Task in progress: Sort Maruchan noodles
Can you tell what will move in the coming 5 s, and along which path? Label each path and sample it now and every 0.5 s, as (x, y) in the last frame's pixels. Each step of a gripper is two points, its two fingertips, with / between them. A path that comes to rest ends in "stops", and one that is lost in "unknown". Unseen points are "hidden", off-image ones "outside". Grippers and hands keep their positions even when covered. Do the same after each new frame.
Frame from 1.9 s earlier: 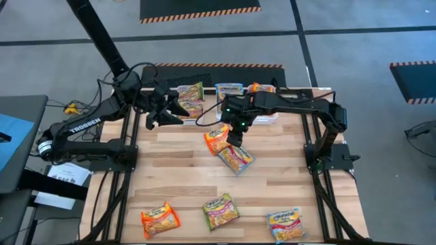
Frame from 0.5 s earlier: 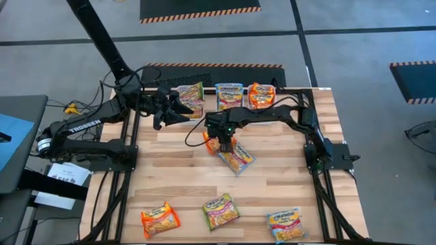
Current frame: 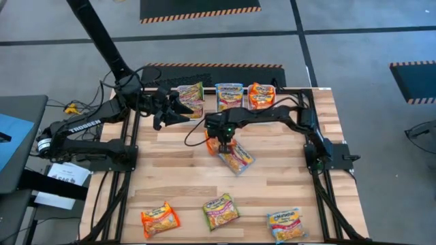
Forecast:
orange noodle packet: (220, 142) (221, 141) (236, 128) (250, 115) (264, 105) stops
robot's left gripper: (193, 112)/(190, 118) (193, 112)/(190, 118) (193, 112)/(190, 118) (193, 112)/(190, 118) (194, 107)/(192, 114) (194, 100)/(194, 107) (195, 100)/(195, 106) (194, 97)/(195, 102) (193, 95)/(195, 101) (193, 94)/(195, 100) (192, 98)/(194, 103)
robot's right gripper: (222, 142)/(222, 142) (223, 138)/(224, 138) (233, 134)/(233, 134) (242, 114)/(242, 113) (265, 97)/(265, 97) (266, 101)/(266, 101) (265, 104)/(267, 101) (263, 106)/(267, 100) (258, 113)/(261, 110) (259, 116)/(262, 112) (259, 108)/(262, 104)

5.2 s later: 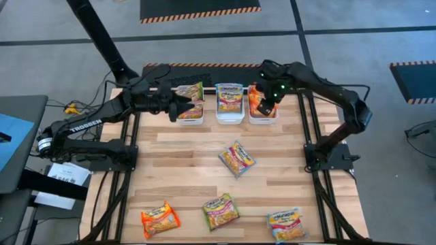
blue noodle packet: (286, 225) (286, 225) (286, 225) (286, 225) (286, 225) (287, 225) (287, 224) (285, 221) (279, 213) (268, 201) (250, 170)
robot's left gripper: (192, 100)/(194, 105) (193, 105)/(194, 111) (194, 110)/(194, 116) (193, 126)/(193, 134) (195, 139)/(194, 147) (195, 140)/(195, 149) (196, 139)/(196, 147) (195, 138)/(196, 146) (196, 136)/(196, 144) (196, 131)/(197, 139) (195, 121)/(197, 128)
robot's right gripper: (262, 109)/(265, 104) (267, 132)/(271, 126) (279, 171)/(280, 162) (283, 198)/(282, 188) (286, 217)/(283, 207) (288, 219)/(286, 209) (286, 221)/(285, 212) (283, 214)/(283, 214) (279, 207)/(279, 207) (271, 195)/(271, 195) (256, 167)/(256, 167)

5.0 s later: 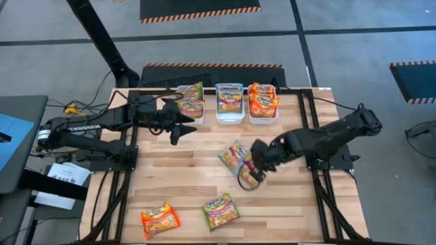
blue noodle packet: (250, 170) (234, 128) (234, 110) (233, 92) (232, 98) (231, 105) (232, 109) stops
robot's left gripper: (195, 121)/(197, 128) (192, 110)/(195, 117) (189, 102)/(193, 108) (187, 99)/(192, 105) (187, 99)/(192, 105) (187, 100)/(192, 105) (186, 101)/(191, 107) (185, 106)/(190, 111) (179, 131)/(184, 135) (169, 164)/(172, 170) (158, 182)/(160, 190)
robot's right gripper: (256, 167)/(256, 167) (241, 126)/(241, 126) (245, 86)/(245, 86) (243, 73)/(243, 73) (236, 93)/(236, 93) (235, 98)/(235, 98) (231, 102)/(231, 99) (230, 92)/(231, 86) (237, 70)/(240, 64) (249, 77)/(252, 70) (243, 102)/(246, 96)

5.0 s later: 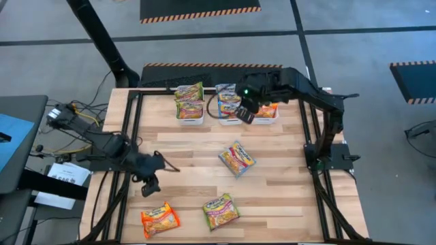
orange noodle packet: (160, 220) (160, 220) (160, 220) (161, 220) (164, 219) (180, 191) (192, 165) (202, 138) (211, 124) (212, 122) (210, 125)
robot's left gripper: (158, 182)/(160, 190) (156, 198)/(158, 207) (159, 206)/(161, 216) (159, 208)/(161, 217) (167, 212)/(167, 213) (178, 191)/(178, 191) (188, 157)/(188, 158) (197, 135)/(197, 136) (208, 121)/(208, 121) stops
robot's right gripper: (243, 102)/(246, 96) (239, 121)/(242, 115) (239, 124)/(242, 118) (239, 124)/(242, 118) (239, 124)/(242, 118) (241, 120)/(244, 114) (242, 113)/(245, 106) (234, 112)/(236, 103) (227, 109)/(228, 101) (220, 119)/(221, 110) (214, 127)/(216, 120)

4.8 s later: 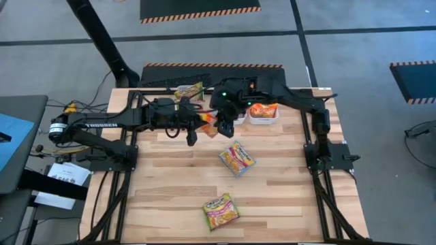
orange noodle packet: (211, 125) (209, 126) (216, 123) (222, 121) (228, 118) (249, 85) (264, 77) (264, 87) (263, 92) (261, 97) (261, 101)
robot's left gripper: (209, 120)/(209, 120) (210, 121)/(210, 122) (211, 126)/(211, 128) (211, 126)/(211, 131) (211, 109)/(212, 113) (209, 100)/(210, 104) (206, 94)/(208, 97) (203, 88)/(205, 92) stops
robot's right gripper: (214, 126)/(216, 118) (214, 123)/(216, 120) (217, 125)/(217, 124) (223, 125)/(223, 125) (235, 116)/(235, 116) (256, 83)/(257, 83) (271, 75)/(271, 75) (270, 89)/(271, 89) (267, 99)/(267, 99) (266, 100)/(266, 100) (264, 106)/(264, 105)

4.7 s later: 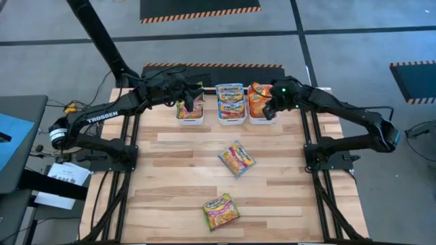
orange noodle packet: (261, 99) (261, 102) (261, 105) (262, 108) stops
robot's left gripper: (202, 86)/(204, 90) (201, 87)/(204, 91) (200, 90)/(203, 93) (200, 90)/(203, 93) (200, 90)/(203, 93) (200, 90)/(203, 93) (200, 90)/(203, 93) (201, 94)/(203, 97) (204, 107)/(206, 110) (200, 122)/(200, 126) (194, 138)/(193, 143)
robot's right gripper: (265, 103)/(265, 103) (265, 110)/(267, 109) (268, 109)/(274, 106) (263, 114)/(268, 112) (263, 116)/(268, 113) (263, 115)/(268, 113) (263, 108)/(267, 106) (262, 107)/(267, 104) (254, 129)/(259, 125) (251, 147)/(258, 143) (245, 158)/(252, 153)

